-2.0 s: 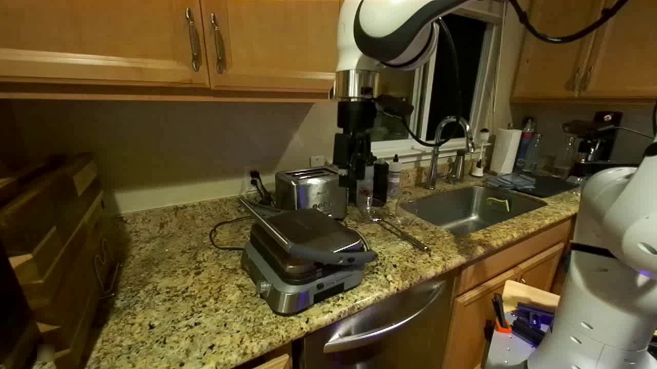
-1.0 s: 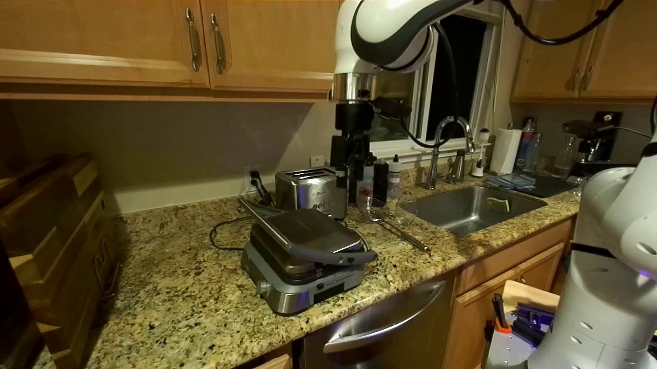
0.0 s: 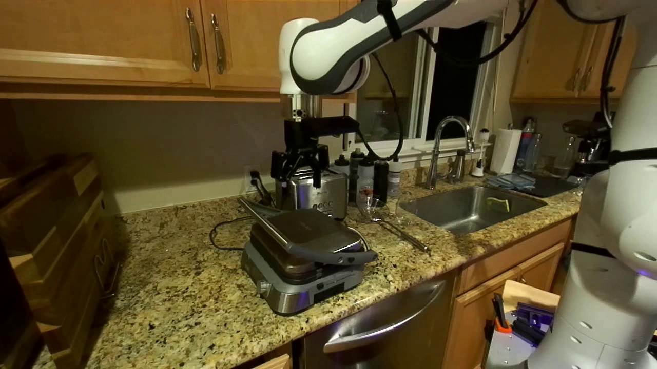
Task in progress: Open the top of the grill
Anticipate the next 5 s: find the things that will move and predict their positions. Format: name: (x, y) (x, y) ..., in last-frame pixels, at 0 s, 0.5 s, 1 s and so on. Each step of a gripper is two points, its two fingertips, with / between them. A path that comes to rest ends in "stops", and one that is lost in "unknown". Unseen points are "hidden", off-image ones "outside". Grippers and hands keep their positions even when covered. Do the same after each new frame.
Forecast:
grill lid with handle: (306, 239) (306, 239) (306, 239) (306, 239) (306, 239) (306, 239) (306, 239) (306, 239) (306, 237) (309, 224) (306, 237)
gripper: (316, 186)/(288, 195) (314, 189)/(287, 197) (304, 198)/(274, 206) (291, 210)/(260, 217) (287, 217)/(255, 224) (281, 224)/(261, 229) (273, 228)/(265, 230) (273, 228)/(265, 229) (274, 225)/(266, 227) (284, 204)/(275, 205) (307, 163)/(302, 164)

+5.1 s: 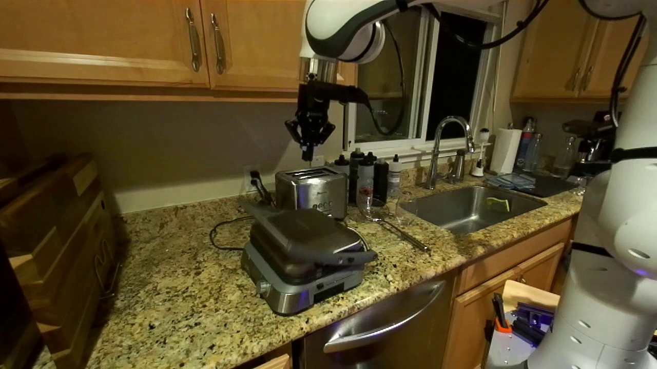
grill lid with handle: (306, 239) (306, 239) (306, 239) (306, 239) (306, 239) (306, 239) (306, 239) (306, 239) (307, 234) (310, 223) (313, 212)
gripper: (309, 159)/(306, 159) (308, 156)/(305, 156) (301, 181)/(284, 180) (297, 194)/(265, 194) (282, 206)/(250, 210) (281, 217)/(251, 225) (274, 224)/(249, 232) (266, 225)/(256, 228) (263, 227)/(260, 228) (269, 213)/(266, 213) (283, 187)/(280, 188)

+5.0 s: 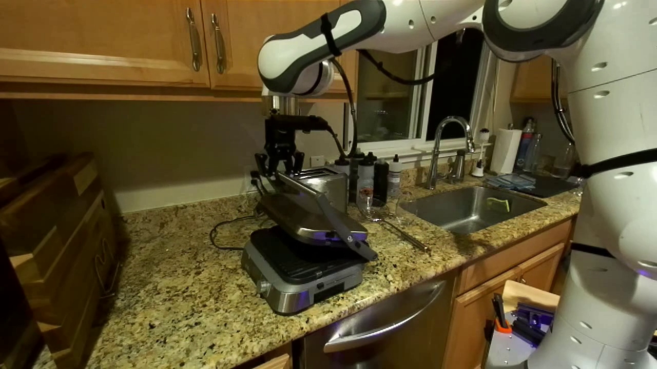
grill lid with handle: (313, 212) (315, 209) (317, 207) (320, 204) (337, 195) (352, 195) (359, 197) stops
gripper: (283, 187)/(280, 188) (293, 177)/(290, 177) (290, 179)/(288, 179) (296, 174)/(293, 174) (328, 157)/(326, 157) (355, 160)/(353, 161) (362, 164)/(360, 164) (369, 170)/(367, 171) (377, 173)/(370, 174) (383, 155)/(365, 161) (381, 132)/(356, 137)

